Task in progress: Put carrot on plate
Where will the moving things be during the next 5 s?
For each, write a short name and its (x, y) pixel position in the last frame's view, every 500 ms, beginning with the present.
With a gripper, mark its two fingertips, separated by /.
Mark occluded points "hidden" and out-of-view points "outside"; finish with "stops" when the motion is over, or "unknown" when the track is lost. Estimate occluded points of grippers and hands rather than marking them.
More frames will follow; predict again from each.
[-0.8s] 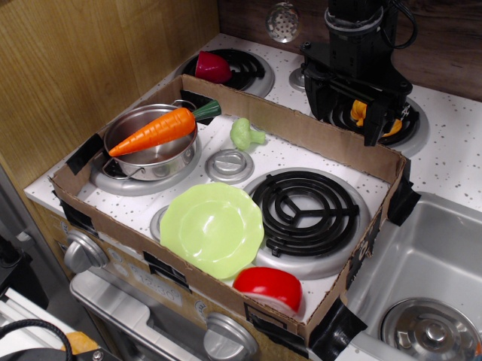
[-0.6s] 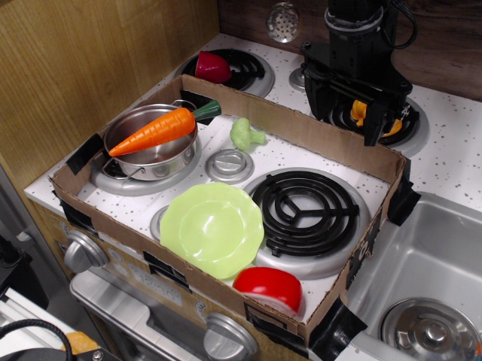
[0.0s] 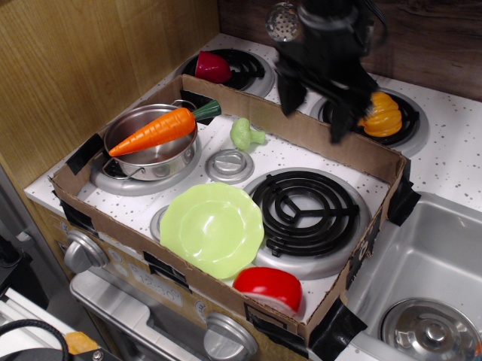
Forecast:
orange toy carrot: (165, 129) (165, 129) (165, 129) (165, 129) (164, 127) (162, 119) (176, 129) (194, 145) (211, 174) (220, 202) (229, 227)
black robot gripper: (288, 114)/(337, 141) (213, 91)/(254, 120) (163, 86)/(197, 115) (153, 108)/(183, 137) (150, 125)/(175, 148) (147, 123)/(169, 142) (159, 134)/(182, 153) (175, 151)/(200, 171) (191, 183)/(216, 203) (200, 213)/(221, 234) (193, 208)/(223, 242)

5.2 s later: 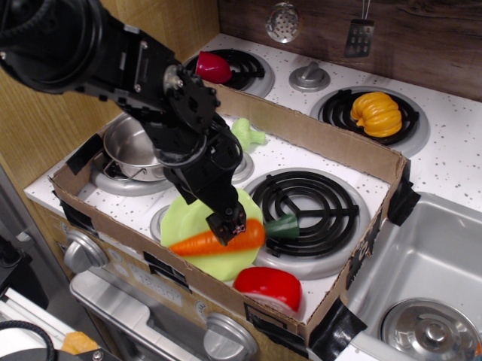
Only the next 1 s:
orange toy carrot: (233, 238) (233, 258) (233, 258)
black robot gripper: (190, 204)/(224, 244) (186, 165)/(223, 205) (191, 122)/(228, 163)

